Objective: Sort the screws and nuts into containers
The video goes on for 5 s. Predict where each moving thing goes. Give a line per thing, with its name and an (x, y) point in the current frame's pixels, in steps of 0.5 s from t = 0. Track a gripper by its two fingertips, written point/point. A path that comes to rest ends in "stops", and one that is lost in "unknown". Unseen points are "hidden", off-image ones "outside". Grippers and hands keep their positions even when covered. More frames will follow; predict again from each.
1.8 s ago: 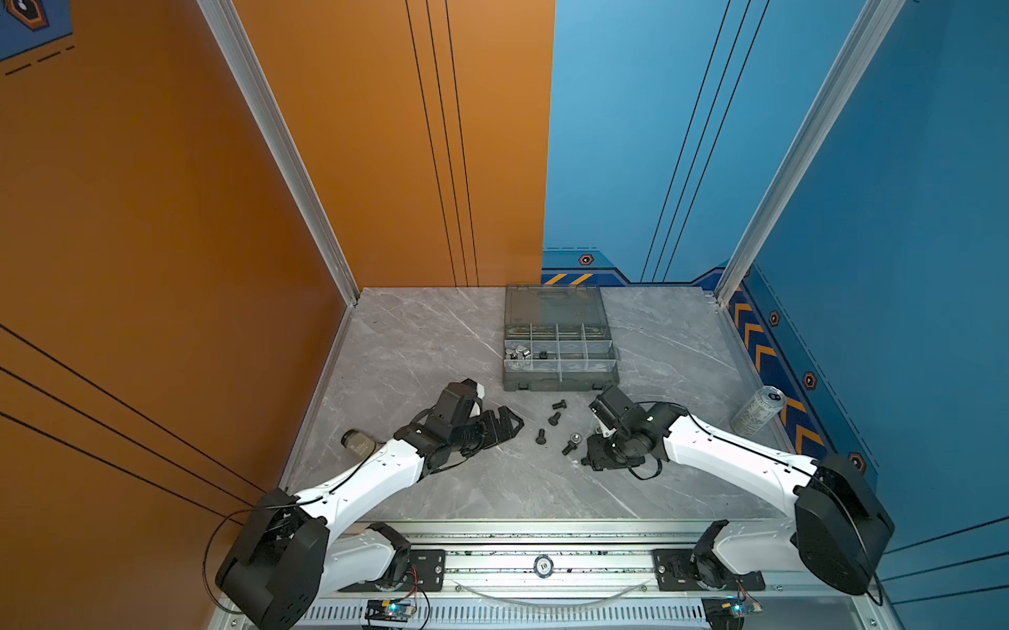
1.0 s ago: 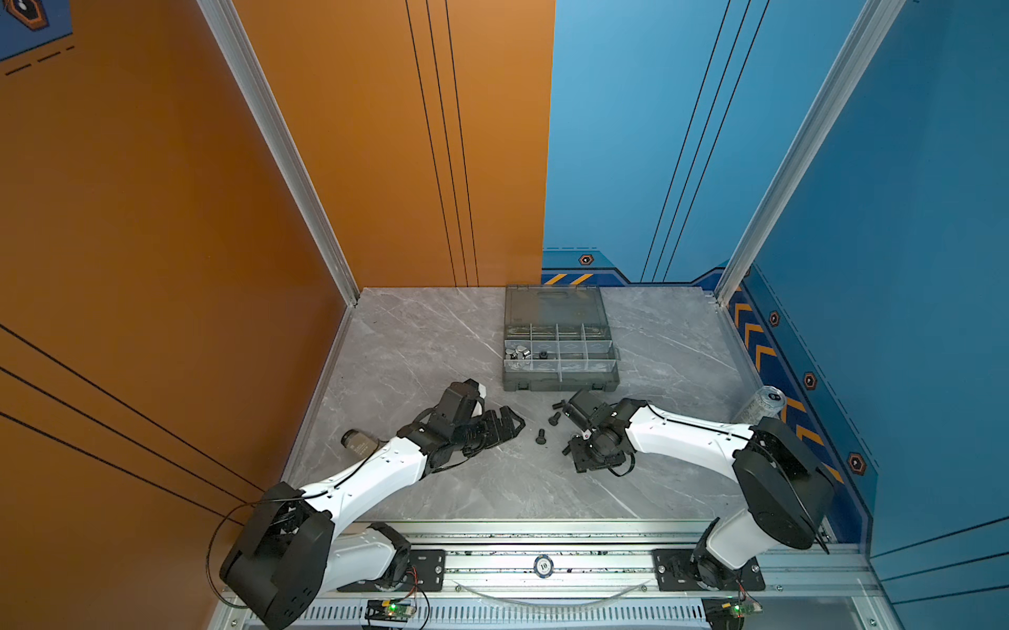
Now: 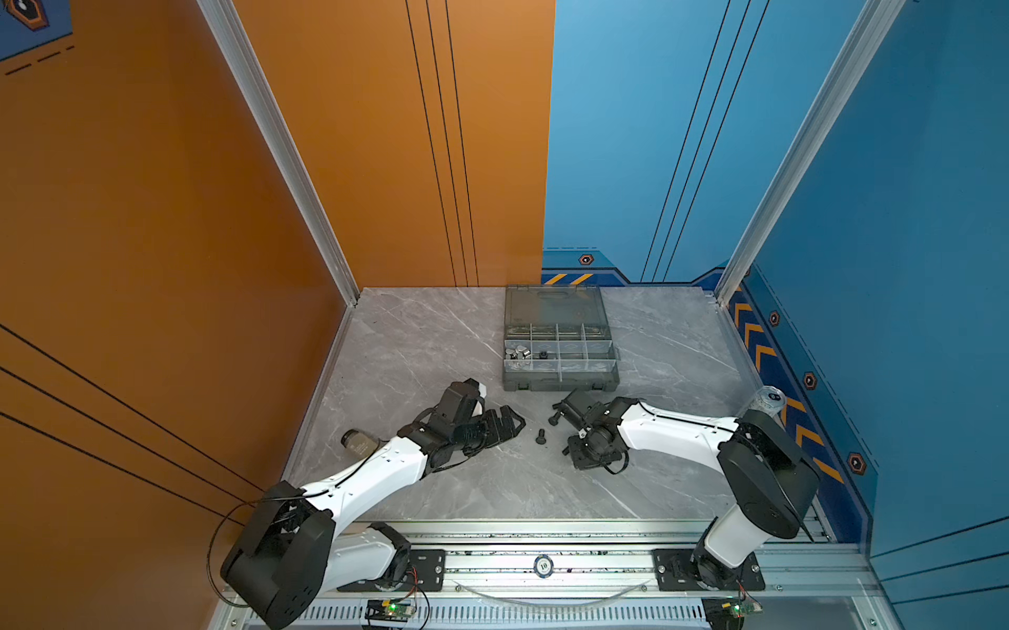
robot's right gripper: (581, 462)/(588, 461) (575, 444)/(583, 443) (562, 358)/(569, 358) (541, 333)/(547, 333) (537, 351)/(543, 350) (534, 354)/(548, 353) (560, 362)/(577, 360) (582, 418)/(599, 412) (583, 440)/(601, 433) (577, 448)/(595, 440) (575, 455)/(593, 447)

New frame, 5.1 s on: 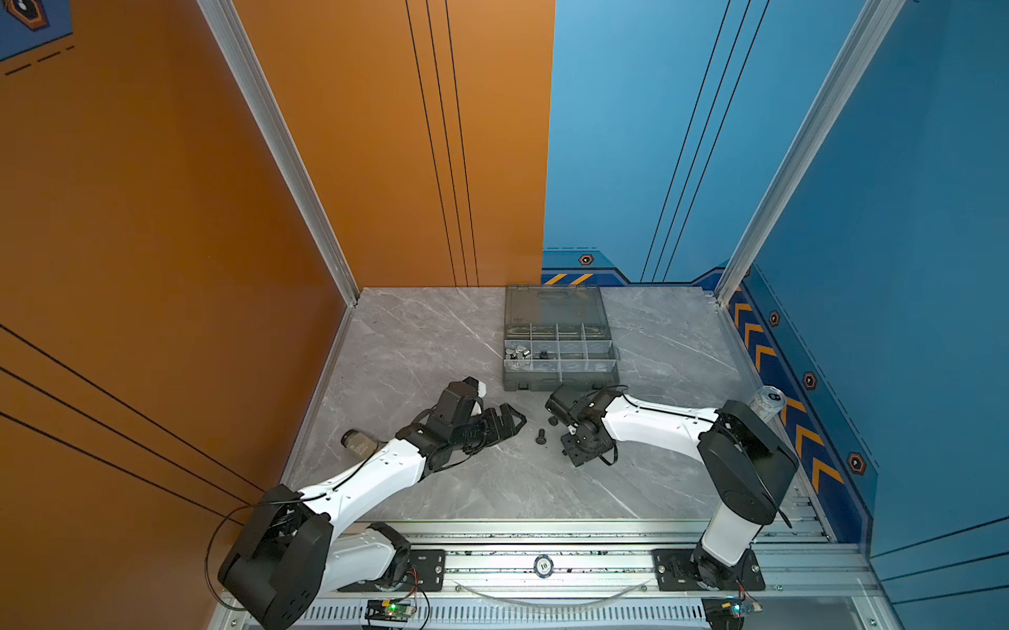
robot's right gripper: (575, 456)/(592, 448) (573, 455)/(591, 446) (578, 452)/(596, 443) (580, 450)/(598, 442) (571, 444)/(588, 436) (568, 443)/(583, 436) (566, 439)/(576, 435) (570, 437)/(578, 434) (580, 363)/(588, 362) (571, 349)/(579, 349) (567, 355)/(581, 354)

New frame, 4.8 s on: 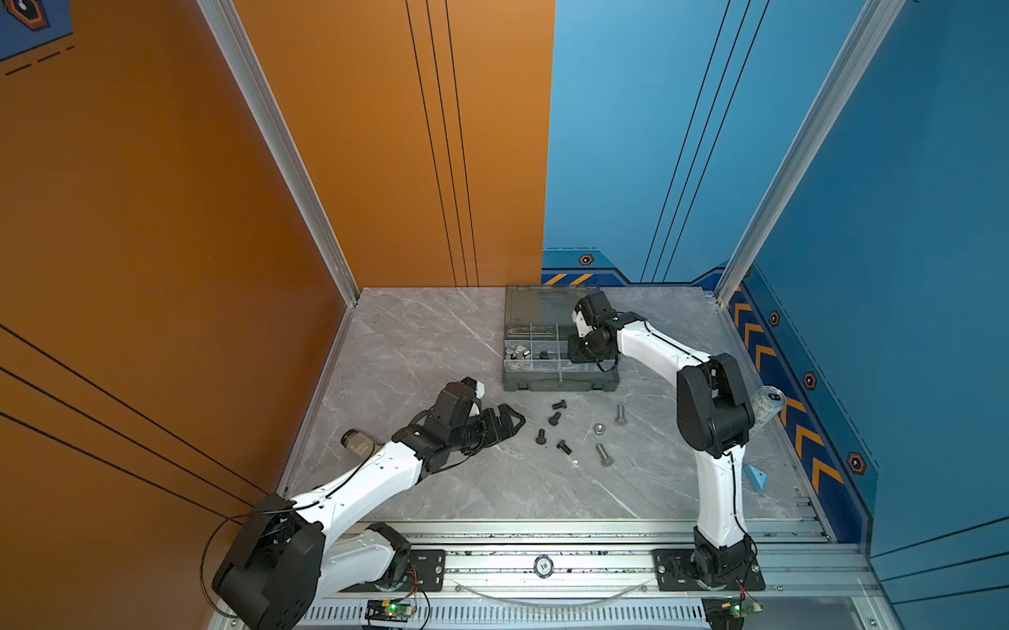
robot's right gripper: (568, 356)/(580, 355) (578, 358)/(593, 357) (601, 420)/(620, 420) (599, 431)/(618, 433) (593, 431)/(612, 434) (590, 430)/(607, 434) (591, 427)/(604, 429) (593, 426)/(602, 428) (587, 410)/(595, 411) (580, 351)/(588, 351) (572, 345)/(580, 345)

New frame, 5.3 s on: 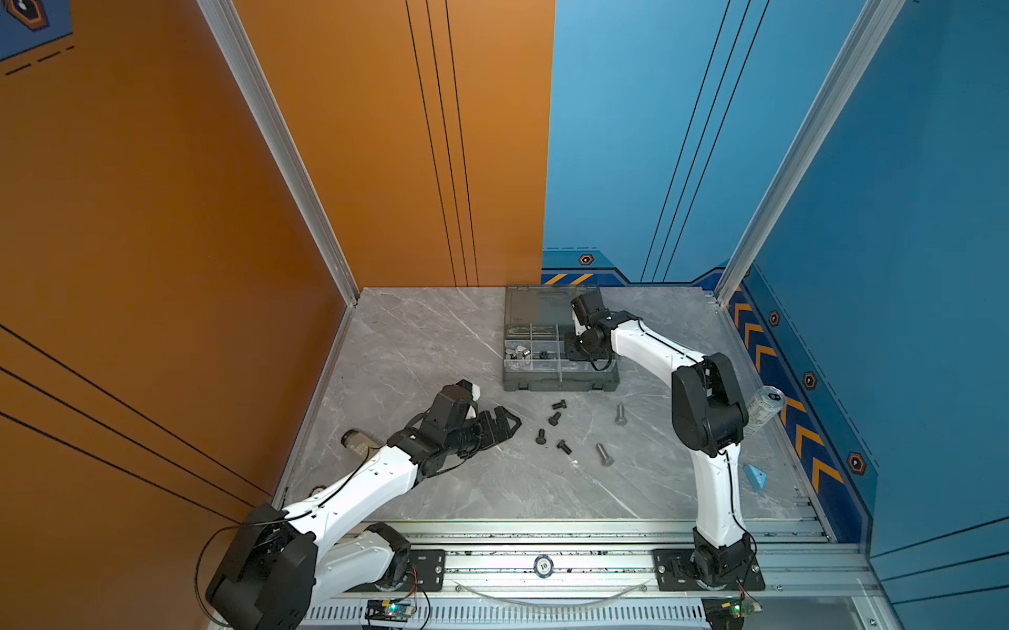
robot's left gripper: (491, 437)/(520, 422) (487, 439)/(517, 424) (478, 446)/(511, 431) (479, 441)/(514, 427) (483, 441)/(514, 426) (464, 447)/(493, 428) (458, 456)/(486, 435) stops
robot's right gripper: (570, 353)/(577, 353) (567, 353)/(580, 353) (576, 355)/(590, 355) (576, 389)/(589, 386) (536, 419)/(547, 410) (506, 431)/(514, 420) (497, 431)/(505, 421) (493, 434)/(501, 424) (495, 434)/(500, 427) (501, 429)/(505, 424) (523, 363)/(528, 359)

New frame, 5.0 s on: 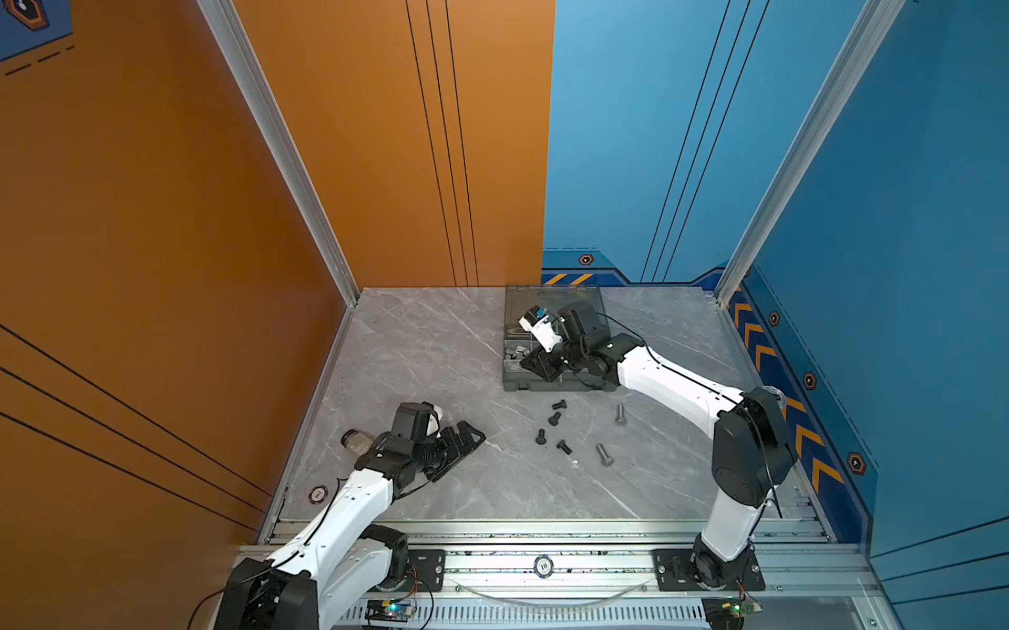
robot's right gripper: (522, 363)/(528, 359) (539, 354)/(545, 351) (537, 365)/(542, 362) (539, 370)/(547, 365) (544, 369)/(555, 363) (541, 414)/(555, 408) (535, 424)/(554, 423) (531, 424)/(551, 426) (533, 432)/(553, 435) (534, 438)/(552, 440) (534, 441)/(549, 442)

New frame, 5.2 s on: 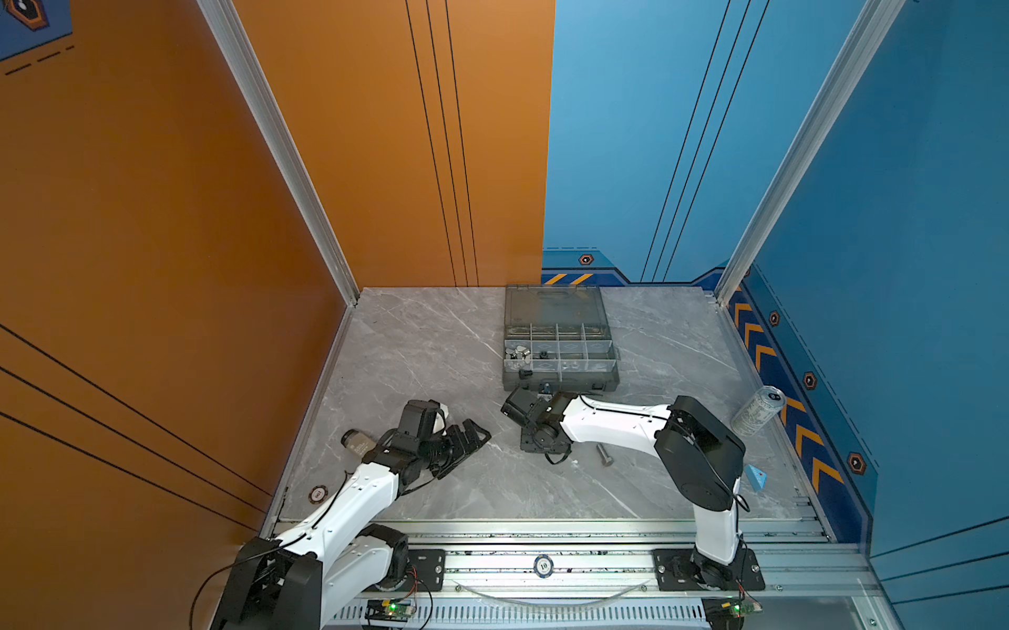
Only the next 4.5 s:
robot's right gripper: (533, 442)/(548, 443) (536, 442)/(545, 443) (535, 431)/(544, 431) (541, 372)/(549, 371) (543, 374)/(551, 374) (542, 377)/(553, 376) (544, 376)/(558, 376) (556, 406)/(571, 405) (546, 417)/(566, 419) (547, 421)/(567, 425)

